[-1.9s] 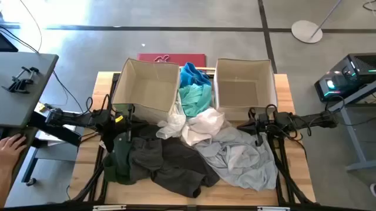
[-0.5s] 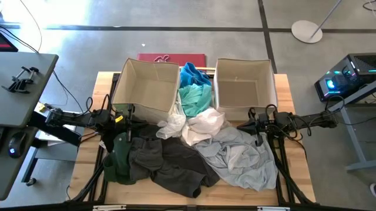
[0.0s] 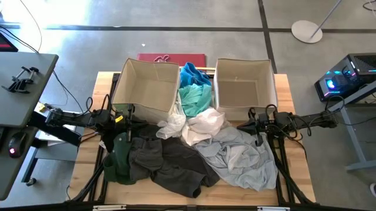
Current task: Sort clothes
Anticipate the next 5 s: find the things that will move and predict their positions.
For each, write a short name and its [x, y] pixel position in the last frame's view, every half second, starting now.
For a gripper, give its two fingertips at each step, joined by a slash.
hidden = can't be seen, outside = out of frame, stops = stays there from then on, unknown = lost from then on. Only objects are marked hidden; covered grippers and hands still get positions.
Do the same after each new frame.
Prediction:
large white garment: [203, 127] [203, 127] [203, 127] [203, 127] [203, 127] [203, 127] [204, 129] [200, 126] [191, 120] [176, 138] [194, 150]
robot's left gripper: [148, 123]/[148, 123] [148, 122]/[148, 122] [142, 119]/[142, 119] [168, 123]/[168, 123] [200, 122]/[201, 129] [206, 120]/[208, 129] [205, 130]/[205, 130] [213, 110]/[213, 110] [195, 85]/[195, 85] [154, 88]/[154, 88] [217, 117]/[217, 117]

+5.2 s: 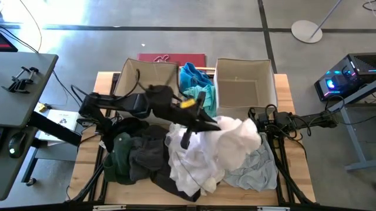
large white garment: [209, 151] [201, 154] [198, 156] [196, 157] [196, 160] [198, 162] [201, 145] [205, 109] [199, 73] [160, 48] [154, 77]
small white garment: [208, 170] [208, 170] [208, 170] [208, 170] [208, 170] [208, 169] [209, 166] [210, 164] stops
robot's left gripper: [222, 127]/[222, 127] [190, 150]/[190, 150] [181, 166]/[180, 170] [208, 132]/[206, 143] [199, 154]/[197, 163] [200, 152]/[196, 160] [205, 150]/[204, 151] [214, 110]/[214, 110] [178, 51]/[178, 52] [145, 38]/[145, 39] [143, 65]/[143, 66]

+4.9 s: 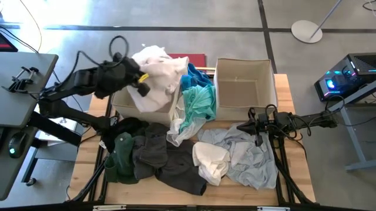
large white garment: [157, 77] [144, 76] [144, 82] [148, 89] stops
robot's left gripper: [147, 66]/[147, 66] [125, 56]/[125, 56] [130, 74]/[131, 75] [147, 88]/[148, 88] [153, 92]/[154, 94] [149, 78]/[154, 83] [141, 80]/[146, 83] [142, 84]/[146, 87] [156, 71]/[159, 75] [201, 114]/[202, 120] [213, 148]/[211, 153]

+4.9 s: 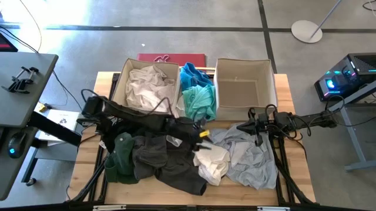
small white garment: [211, 162] [211, 162] [212, 164] [213, 153] [214, 142] [215, 132] [173, 84] [154, 84] [150, 93] stops
robot's left gripper: [213, 144]/[211, 149] [208, 157]/[203, 164] [206, 157]/[201, 163] [212, 153]/[212, 153] [215, 129]/[215, 129] [212, 120]/[212, 120] [167, 73]/[167, 73] [150, 78]/[150, 78] [151, 94]/[151, 94] [158, 81]/[163, 86] [170, 91]/[173, 99]

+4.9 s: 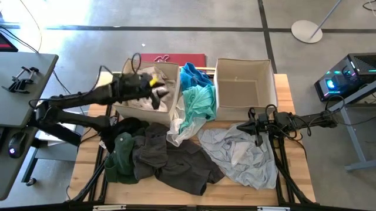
light blue-gray shirt: [242, 155] [242, 155] [242, 155] [242, 155] [242, 155] [236, 153] [219, 141] [209, 129] [214, 137] [219, 143] [219, 141]
robot's left gripper: [166, 85]/[170, 92] [179, 110]/[180, 119] [183, 110]/[185, 120] [183, 111]/[184, 121] [183, 112]/[184, 121] [183, 111]/[184, 121] [186, 120]/[187, 131] [206, 135]/[204, 146] [215, 131]/[213, 143] [217, 136]/[215, 147] [216, 139]/[215, 140]
robot's right gripper: [237, 127]/[237, 127] [238, 124]/[238, 124] [251, 126]/[251, 126] [237, 140]/[236, 134] [244, 148]/[249, 139] [232, 150]/[234, 146] [221, 135]/[221, 134] [218, 127]/[218, 126] [213, 138]/[213, 138] [213, 141]/[213, 140] [217, 142]/[217, 134]

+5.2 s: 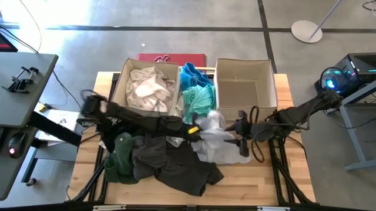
light blue-gray shirt: [219, 139] [179, 81] [150, 69] [151, 88] [151, 95] stops
robot's left gripper: [211, 133]/[211, 135] [169, 80]/[170, 82] [132, 52]/[133, 53] [157, 85]/[158, 86] [158, 91]/[162, 94] [153, 79]/[158, 84] [150, 93]/[155, 97] [154, 89]/[159, 93] [162, 95]/[166, 100] [169, 105]/[172, 111] [172, 104]/[175, 110]
robot's right gripper: [226, 141]/[226, 131] [229, 138]/[230, 129] [229, 139]/[230, 129] [228, 137]/[229, 128] [228, 137]/[229, 128] [228, 137]/[229, 128] [227, 136]/[229, 127] [225, 132]/[228, 124] [197, 137]/[198, 128] [194, 120]/[194, 110] [200, 129]/[199, 126]

